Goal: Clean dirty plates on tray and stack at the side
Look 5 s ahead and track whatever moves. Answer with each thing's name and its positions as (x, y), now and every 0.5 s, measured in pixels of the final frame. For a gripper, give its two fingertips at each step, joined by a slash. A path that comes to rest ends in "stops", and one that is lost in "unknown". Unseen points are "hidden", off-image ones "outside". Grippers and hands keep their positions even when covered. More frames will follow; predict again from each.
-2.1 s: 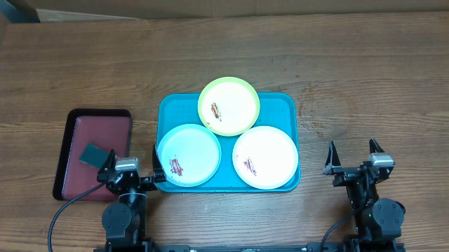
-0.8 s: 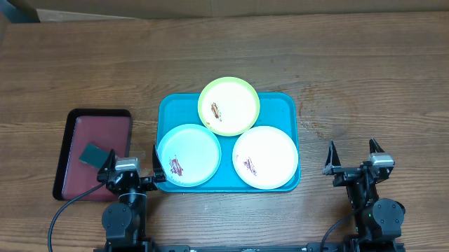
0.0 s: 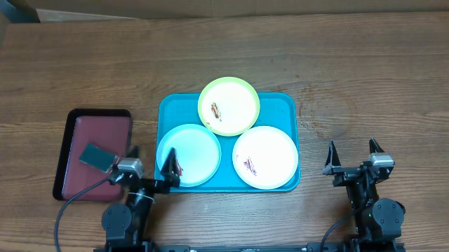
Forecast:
robot's left gripper: (142, 147)/(174, 149) (151, 139)/(181, 157) (140, 125)/(174, 126) (121, 128)/(159, 116) (110, 130)/(145, 111) (96, 149)/(123, 125) (90, 172)/(111, 144) (95, 175)/(112, 147) (108, 164)/(115, 151) (107, 173)/(123, 145) (117, 161)/(117, 161)

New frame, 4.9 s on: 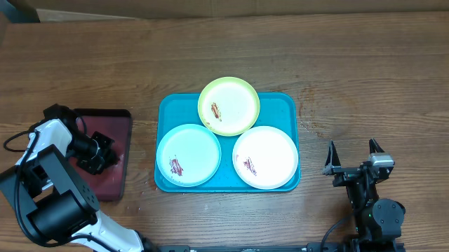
green and pink sponge: hidden hidden hidden (100, 159) (100, 159) (99, 157) (101, 159) (101, 157) (101, 158) (103, 158) (82, 135)
robot's left gripper: (117, 162)/(117, 161) (98, 173)/(116, 146) (102, 165)/(108, 156) (92, 165)/(104, 148) (85, 168)/(103, 141) (90, 153)/(91, 153) (90, 171)/(110, 145) (105, 158)/(105, 157) (93, 165)/(112, 139) (101, 153)/(102, 153) (80, 133)/(80, 133)

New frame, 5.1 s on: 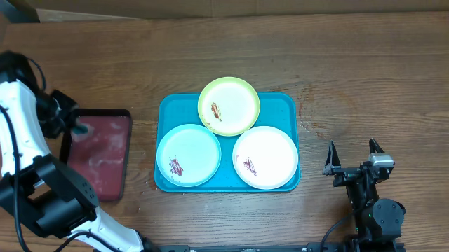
green and pink sponge: (77, 129) (89, 142) (80, 128) (79, 121) (74, 114) (68, 119) (66, 118) (65, 115) (66, 121) (81, 123) (82, 122)
robot's left gripper: (73, 125)/(73, 125) (89, 139)/(89, 139) (55, 103)/(55, 103) (66, 109)/(66, 109) (79, 106)/(79, 106) (67, 118)/(67, 118) (66, 116)/(66, 116) (66, 112)/(66, 112) (65, 114)/(65, 113) (83, 123)/(84, 122) (52, 93)/(52, 93)

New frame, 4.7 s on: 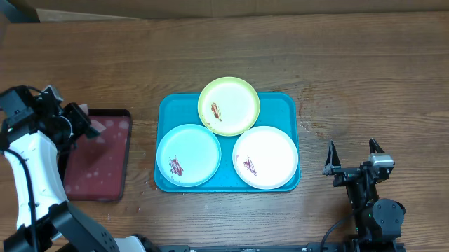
green and pink sponge: (90, 121) (76, 122) (71, 131) (88, 160) hidden hidden hidden hidden (198, 143) (196, 147) (194, 148)
robot's left gripper: (85, 120)/(85, 120) (54, 107)/(54, 106) (39, 104)/(39, 104) (78, 145)/(78, 145) (79, 139)/(80, 139) (55, 120)/(55, 120) (56, 120)/(56, 120) (145, 113)/(145, 113) (207, 150)/(207, 150) (192, 147)/(195, 146) (180, 144)/(198, 136)

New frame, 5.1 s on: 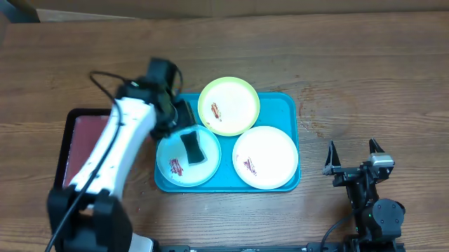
robot's left gripper: (169, 131)/(190, 122) (135, 127)/(170, 110) (118, 134)/(152, 113) (118, 135)/(151, 114) (118, 136)/(152, 116) (118, 137)/(152, 117) (118, 137)/(152, 117) (118, 137)/(152, 117) (123, 138)/(157, 119) (156, 152)/(178, 141) (177, 153)/(200, 142)
robot's right gripper: (331, 142)/(369, 140) (329, 141)/(368, 139) (309, 180)/(328, 145) (317, 132)/(347, 116) (251, 131)/(282, 128) (211, 138)/(224, 134) (216, 140)/(227, 137) (213, 150)/(224, 146) (217, 149)/(223, 148) (219, 148)/(219, 148) (219, 148)/(219, 148)

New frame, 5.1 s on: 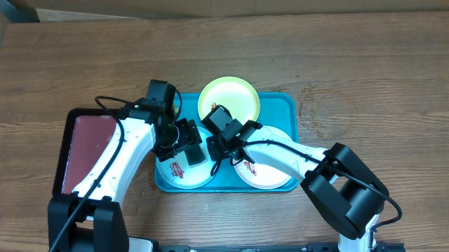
green and pink sponge: (194, 150) (194, 150) (195, 152) (195, 155) (178, 162) (154, 153) (189, 160) (196, 166) (176, 172) (171, 161) (187, 155)
robot's left gripper: (176, 152)/(199, 141) (181, 155)/(200, 145) (184, 157)/(201, 149) (192, 159)/(201, 155) (183, 163)/(184, 163) (154, 152)/(154, 152) (189, 162)/(189, 162) (193, 169)/(193, 169) (171, 176)/(171, 176) (162, 157)/(162, 157) (196, 164)/(196, 164)

